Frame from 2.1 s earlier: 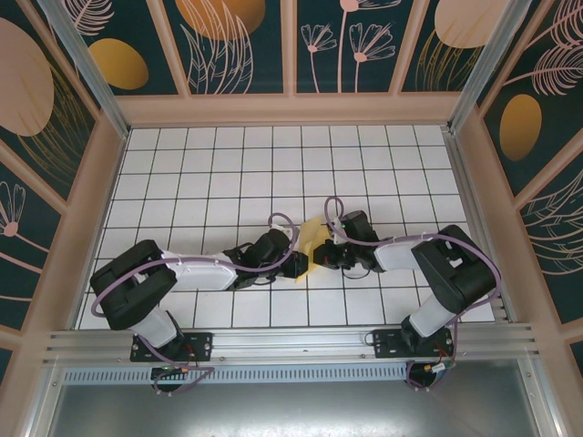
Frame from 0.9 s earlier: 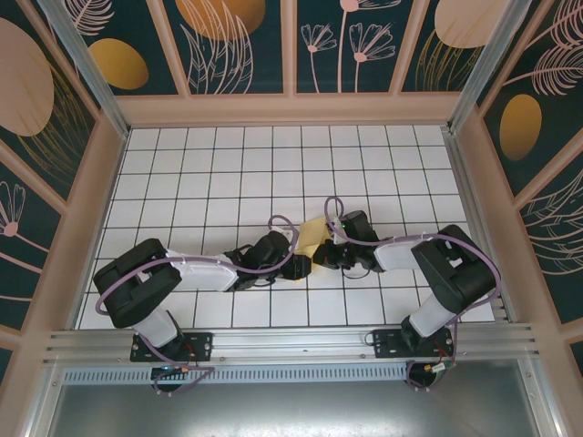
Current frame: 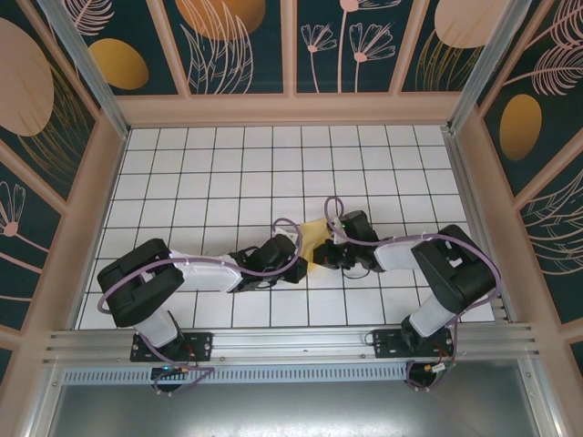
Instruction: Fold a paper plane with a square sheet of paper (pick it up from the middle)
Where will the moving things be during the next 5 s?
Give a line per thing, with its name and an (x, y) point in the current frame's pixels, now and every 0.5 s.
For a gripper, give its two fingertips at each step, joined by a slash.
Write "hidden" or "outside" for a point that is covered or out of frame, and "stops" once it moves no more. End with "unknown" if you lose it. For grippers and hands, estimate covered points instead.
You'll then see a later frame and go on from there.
robot's left gripper: (300, 265)/(305, 266) (303, 266)/(304, 266) (304, 269)/(304, 269) (309, 269)/(309, 269) (311, 268)/(312, 268) stops
robot's right gripper: (312, 259)/(312, 259) (311, 249)/(312, 250) (308, 248)/(309, 248) (315, 250)/(316, 250) (327, 251)/(327, 251) (324, 242)/(325, 242) (317, 247)/(317, 247) stops

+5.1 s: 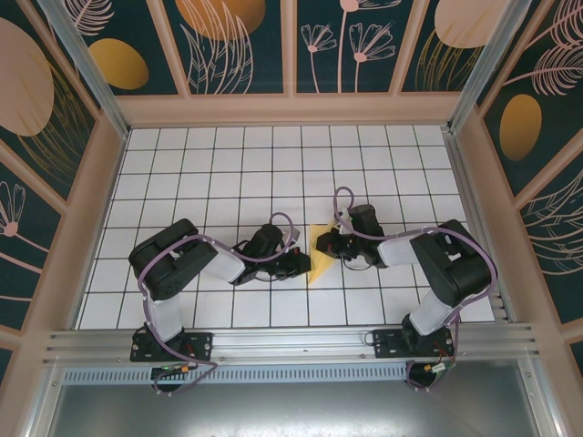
robot's left gripper: (313, 268)/(314, 268) (313, 268)/(316, 266) (310, 268)/(315, 266) (308, 268)/(312, 266) (309, 269)/(311, 268) (309, 271)/(313, 271) (309, 275)/(310, 275) (309, 276)/(310, 276) (305, 281)/(307, 282) (305, 267)/(307, 267) (322, 262)/(323, 262)

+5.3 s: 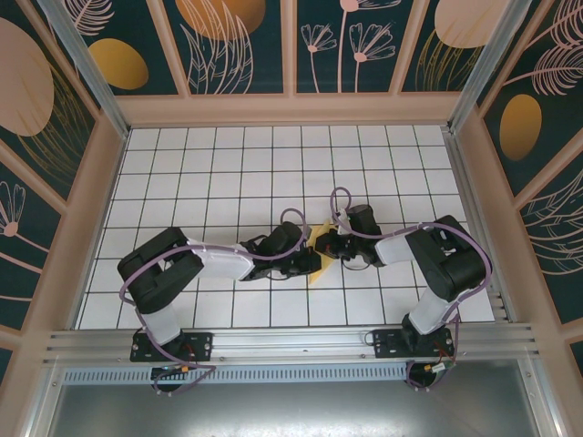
robot's left gripper: (319, 265)/(321, 265) (313, 274)/(315, 274) (303, 282)/(305, 282) (321, 265)/(323, 265) (314, 278)/(316, 277) (308, 282)/(310, 282) (292, 287)/(294, 287) (298, 267)/(299, 267) stops
robot's right gripper: (314, 246)/(314, 247) (314, 246)/(314, 247) (314, 246)/(314, 247) (314, 246)/(314, 247) (314, 246)/(314, 247) (314, 246)/(314, 247) (314, 246)/(314, 246) (307, 249)/(307, 249) (308, 249)/(308, 249) (313, 241)/(313, 242) (308, 258)/(308, 258)

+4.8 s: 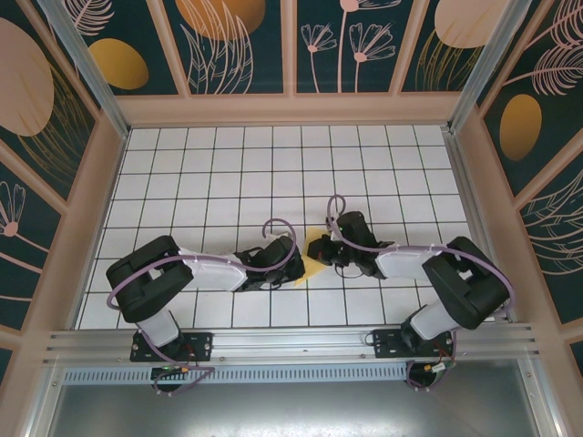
robot's right gripper: (307, 251)/(307, 252) (312, 252)/(312, 252) (328, 236)/(329, 236) (335, 221)/(336, 221) (316, 241)/(316, 241) (321, 227)/(321, 227) (331, 212)/(332, 212) (314, 219)/(314, 220) (313, 243)/(313, 243) stops

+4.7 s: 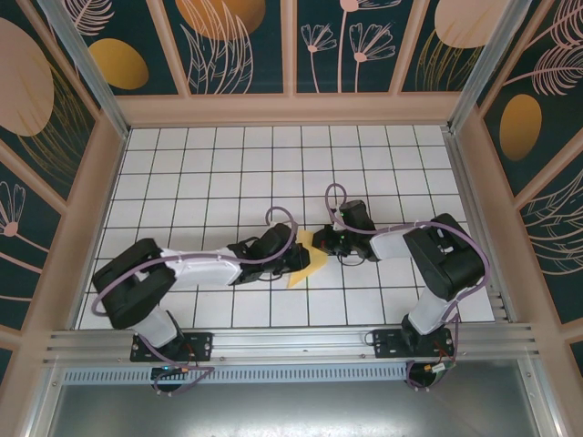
robot's left gripper: (306, 258)/(308, 258) (302, 272)/(304, 271) (289, 285)/(292, 284) (293, 271)/(296, 270) (294, 286)/(297, 286) (277, 291)/(280, 290) (304, 259)/(307, 258) (299, 269)/(301, 269) stops
robot's right gripper: (312, 243)/(312, 243) (312, 243)/(312, 243) (312, 243)/(312, 243) (312, 243)/(312, 243) (312, 243)/(312, 243) (312, 243)/(313, 243) (314, 242)/(314, 243) (313, 240)/(314, 240) (303, 253)/(303, 253) (324, 230)/(324, 230) (315, 223)/(315, 223)

